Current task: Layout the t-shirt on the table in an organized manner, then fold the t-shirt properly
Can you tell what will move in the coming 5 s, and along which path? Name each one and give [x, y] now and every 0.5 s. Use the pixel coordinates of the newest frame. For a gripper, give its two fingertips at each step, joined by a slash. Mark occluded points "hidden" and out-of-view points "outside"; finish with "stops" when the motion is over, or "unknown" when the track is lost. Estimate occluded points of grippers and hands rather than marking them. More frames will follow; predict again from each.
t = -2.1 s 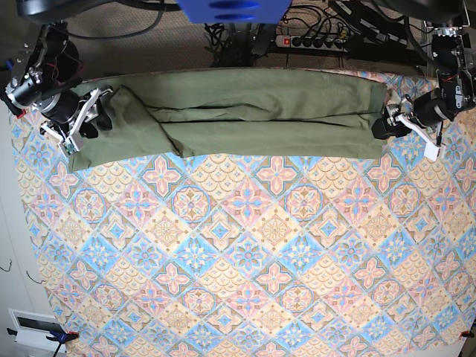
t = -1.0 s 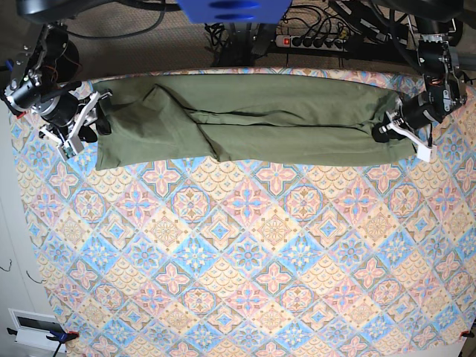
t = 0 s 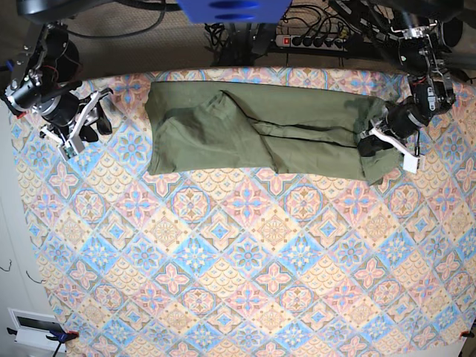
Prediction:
olive green t-shirt: [269, 130] [260, 130] [259, 132] [259, 132] [259, 132] [260, 132] stops
robot's left gripper: [361, 147]/[359, 147] [334, 141]/[332, 141] [316, 160]/[307, 163] [324, 144]/[313, 144] [316, 137]/[305, 136] [342, 119]/[328, 114] [336, 115]/[322, 104] [335, 121]/[320, 106] [325, 119]/[312, 104] [327, 122]/[315, 107] [326, 120]/[325, 118]

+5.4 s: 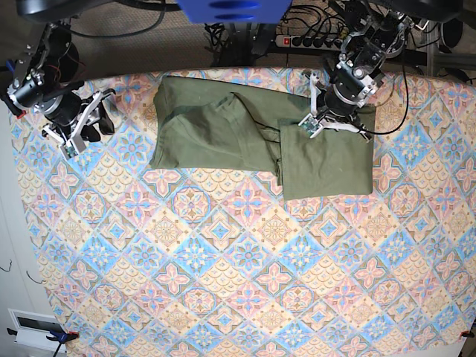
olive green t-shirt: [263, 135] [265, 135] [268, 134] stops
robot's left gripper: [329, 124]/[329, 123] [336, 121]/[335, 120] [337, 122]/[336, 121] [338, 122]/[336, 121] [343, 128]/[332, 117] [343, 128]/[331, 117] [340, 137]/[328, 128] [343, 127]/[343, 127] [359, 111]/[358, 111] [362, 109]/[362, 108] [353, 113]/[339, 103]
robot's right gripper: [112, 123]/[100, 129] [112, 127]/[101, 133] [158, 93]/[148, 102] [188, 80]/[180, 90] [195, 87]/[192, 91] [191, 85]/[188, 88] [192, 85]/[189, 88] [191, 85]/[189, 88] [187, 87]/[184, 90] [187, 87]/[184, 90] [179, 92]/[176, 95]

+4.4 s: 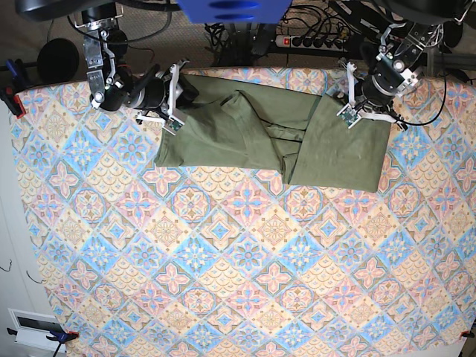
olive green t-shirt: [272, 132] [272, 132] [266, 134] [254, 135] [251, 135] [251, 135] [251, 135] [252, 135] [254, 135] [251, 136] [210, 148]
robot's left gripper: [362, 109]/[362, 109] [353, 108]/[345, 102] [362, 131]/[346, 127] [344, 132]/[329, 131] [343, 131]/[328, 130] [344, 128]/[330, 128] [344, 129]/[330, 129] [344, 129]/[330, 130] [344, 130]/[330, 130] [353, 142]/[340, 144] [357, 145]/[345, 147]
robot's right gripper: [187, 87]/[184, 90] [182, 90]/[179, 93] [166, 97]/[163, 100] [135, 103]/[131, 106] [123, 133]/[109, 143] [138, 145]/[116, 159] [153, 145]/[134, 153] [162, 135]/[145, 140] [181, 128]/[163, 137] [187, 131]/[182, 133] [120, 158]/[117, 158]

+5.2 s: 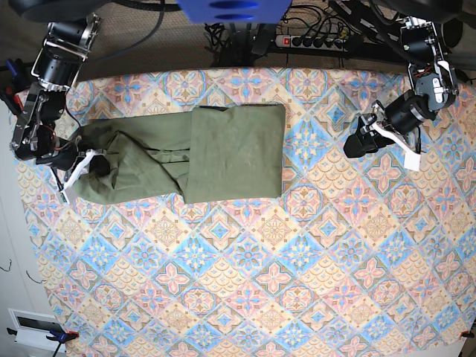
olive green t-shirt: [188, 155] [217, 158] [244, 157] [259, 153] [257, 152] [255, 153] [256, 154] [256, 154] [257, 155] [257, 155] [262, 148]
robot's left gripper: [357, 145]/[345, 147] [360, 143]/[347, 145] [353, 138]/[344, 139] [319, 148]/[312, 152] [298, 156]/[290, 159] [317, 156]/[309, 159] [316, 154]/[308, 157] [323, 154]/[316, 157] stops
robot's right gripper: [109, 162]/[106, 162] [181, 167]/[179, 169] [230, 168]/[228, 170] [248, 157]/[246, 160] [265, 159]/[258, 170] [251, 169]/[242, 183] [235, 149]/[232, 154] [269, 121]/[267, 126] [229, 165]/[226, 170] [228, 130]/[226, 135] [275, 140]/[273, 145]

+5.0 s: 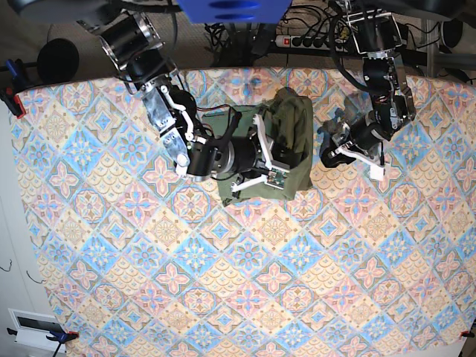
olive green t-shirt: [263, 148] [263, 149] [263, 149] [263, 149] [267, 146] [269, 146] [267, 147] [266, 148] [266, 149] [263, 149] [251, 150]
robot's left gripper: [329, 153]/[323, 157] [351, 153]/[345, 158] [333, 159]/[325, 161] [332, 154]/[325, 156] [341, 155]/[333, 157] [335, 136]/[327, 135] [305, 114]/[297, 111] [313, 115]/[304, 112] [298, 114]/[289, 111] [287, 113]/[287, 113] [279, 152]/[278, 152]
robot's right gripper: [278, 143]/[276, 149] [296, 157]/[294, 163] [251, 132]/[248, 137] [246, 140]/[244, 144] [304, 159]/[301, 164] [306, 179]/[303, 184] [275, 178]/[273, 182] [259, 210]/[256, 213] [249, 198]/[246, 201] [232, 187]/[232, 187] [195, 163]/[194, 163]

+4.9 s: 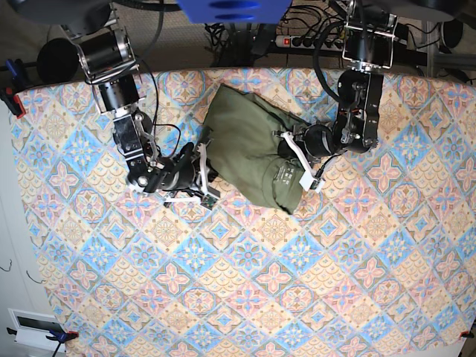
olive green t-shirt: [257, 148] [226, 160] [227, 161] [228, 161] [228, 162] [226, 163] [179, 177] [152, 184] stops
robot's left gripper: [284, 146]/[284, 145] [251, 180]/[251, 180] [277, 212]/[277, 212] [329, 168]/[328, 168] [354, 161]/[353, 161] [361, 161]/[361, 161] [360, 161]/[360, 162] [360, 161]/[359, 162] [359, 152]/[358, 153] [359, 122]/[359, 122] [390, 65]/[389, 65]
robot's right gripper: [204, 167]/[204, 168] [170, 143]/[170, 144] [154, 137]/[154, 138] [255, 153]/[255, 153] [286, 152]/[286, 152] [273, 149]/[273, 149] [215, 173]/[215, 173] [190, 185]/[190, 186] [185, 176]/[185, 176] [143, 104]/[143, 104] [104, 40]/[104, 40]

